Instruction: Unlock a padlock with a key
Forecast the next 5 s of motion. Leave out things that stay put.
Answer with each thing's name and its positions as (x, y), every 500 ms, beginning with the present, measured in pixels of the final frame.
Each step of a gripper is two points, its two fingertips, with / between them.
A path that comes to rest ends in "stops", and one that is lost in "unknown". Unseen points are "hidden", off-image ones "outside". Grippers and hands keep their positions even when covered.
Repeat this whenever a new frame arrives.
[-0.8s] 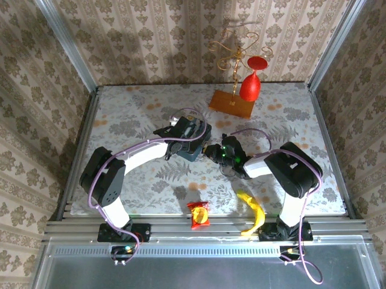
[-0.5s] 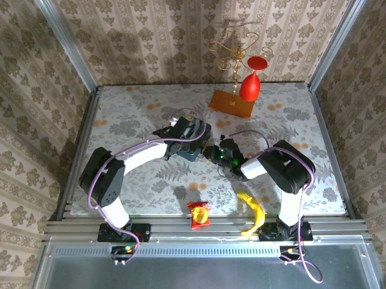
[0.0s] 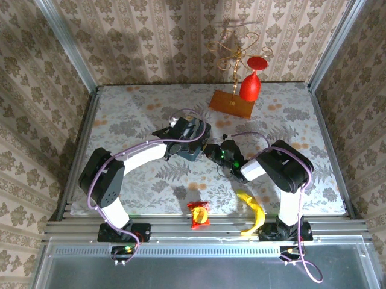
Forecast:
small black padlock: (203, 151) (205, 151) (210, 155) (224, 158) (235, 161) stops
robot's left gripper: (173, 140)/(185, 140) (173, 140)/(185, 140) (171, 140)/(183, 140) (161, 140)/(179, 140) (159, 135)/(180, 133) (156, 140)/(177, 136) (154, 141)/(175, 137) (155, 147)/(175, 140) (165, 147)/(181, 139) (167, 150)/(180, 144) (172, 143)/(179, 139)
robot's right gripper: (205, 147)/(206, 148) (207, 146)/(207, 147) (213, 152)/(213, 153) (226, 152)/(227, 152) (243, 157)/(243, 157) (234, 154)/(235, 155) (231, 157)/(232, 157) (235, 155)/(243, 157) (210, 132)/(225, 131) (191, 121)/(204, 119) (198, 125)/(205, 124)

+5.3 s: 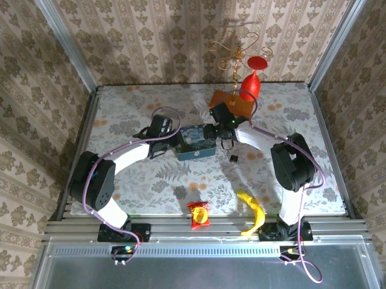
robot's left gripper: (175, 140)/(182, 137) (181, 141)/(188, 139) (169, 135)/(187, 128) (130, 131)/(151, 123) (109, 137)/(131, 131) (110, 138)/(132, 135) (120, 136)/(140, 136) stops
robot's right gripper: (206, 133)/(214, 133) (212, 137)/(220, 138) (216, 135)/(230, 136) (249, 137)/(271, 142) (277, 141)/(298, 152) (275, 139)/(298, 147) (274, 138)/(297, 145) (267, 140)/(289, 144) (264, 136)/(285, 139) (262, 133)/(283, 135) (257, 133)/(278, 133)

